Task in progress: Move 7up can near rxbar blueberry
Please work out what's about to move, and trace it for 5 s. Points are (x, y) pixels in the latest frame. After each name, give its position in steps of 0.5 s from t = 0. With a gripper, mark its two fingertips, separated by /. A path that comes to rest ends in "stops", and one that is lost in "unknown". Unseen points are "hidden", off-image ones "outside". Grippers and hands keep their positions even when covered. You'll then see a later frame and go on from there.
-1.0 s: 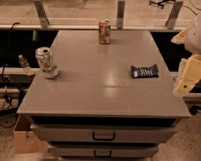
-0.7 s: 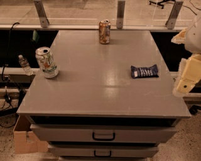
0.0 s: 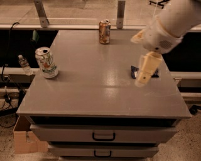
white and green 7up can: (47, 63) (47, 63) (47, 63) (47, 63) (47, 63) (47, 63) (47, 63) (47, 62) (47, 62) (54, 56) (70, 47)
robot gripper: (139, 85)/(132, 40) (120, 81)/(112, 40) (111, 80)/(104, 41) (103, 79)/(97, 42) (86, 78)/(83, 43) (68, 77)/(68, 43) (54, 75)/(56, 44) (45, 72)/(49, 46) (40, 69)/(47, 51) (47, 61)/(54, 46) (63, 52)/(71, 38)

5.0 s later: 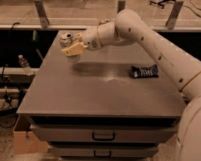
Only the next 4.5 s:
white and green 7up can: (70, 47) (95, 44) (122, 45) (134, 48) (142, 51) (143, 52) stops
robot gripper: (63, 52)/(71, 38) (87, 47)/(96, 34) (114, 48)/(124, 36) (126, 51)/(137, 40) (134, 53)/(145, 43) (136, 57)/(147, 46) (140, 63)/(153, 48) (145, 70)/(162, 48) (164, 76)/(182, 45) (186, 80)/(200, 44)

